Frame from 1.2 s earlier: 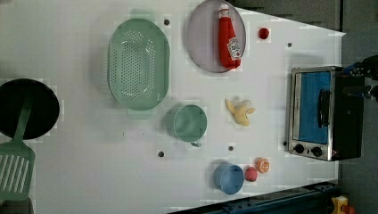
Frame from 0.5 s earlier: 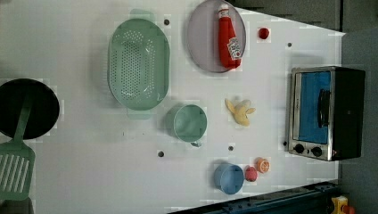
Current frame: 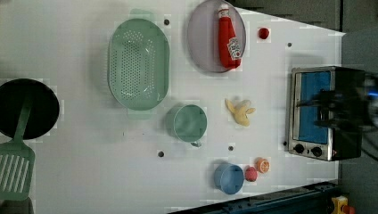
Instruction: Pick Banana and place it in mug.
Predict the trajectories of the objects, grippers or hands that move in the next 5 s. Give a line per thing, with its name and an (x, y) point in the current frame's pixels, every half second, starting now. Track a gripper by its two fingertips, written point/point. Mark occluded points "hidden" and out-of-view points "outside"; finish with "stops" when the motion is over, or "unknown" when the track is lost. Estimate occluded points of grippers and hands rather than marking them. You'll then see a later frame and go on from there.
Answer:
peeled toy banana: (240, 112) (240, 112) (240, 112) (240, 112) (240, 112) (239, 112) (266, 117) (317, 108) (283, 114) (227, 126) (197, 129)
robot gripper: (297, 105)/(313, 124) (274, 105)/(291, 121) (252, 106)/(269, 119) (229, 107)/(247, 117) (230, 108)/(242, 114) (232, 108)/(239, 112) (256, 113)/(265, 117) (306, 103)/(315, 106) (273, 109)/(282, 113) (217, 122)/(226, 126) (191, 124)/(203, 133)

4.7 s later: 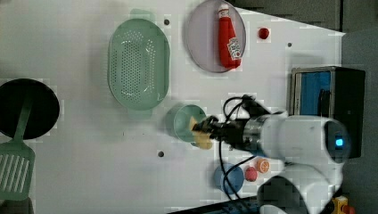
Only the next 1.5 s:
peeled toy banana: (202, 132) (192, 126) (185, 123) (185, 123)
robot gripper: (193, 127)/(201, 131) (189, 121)/(204, 134) (200, 113)/(220, 133) (257, 100)/(280, 123)

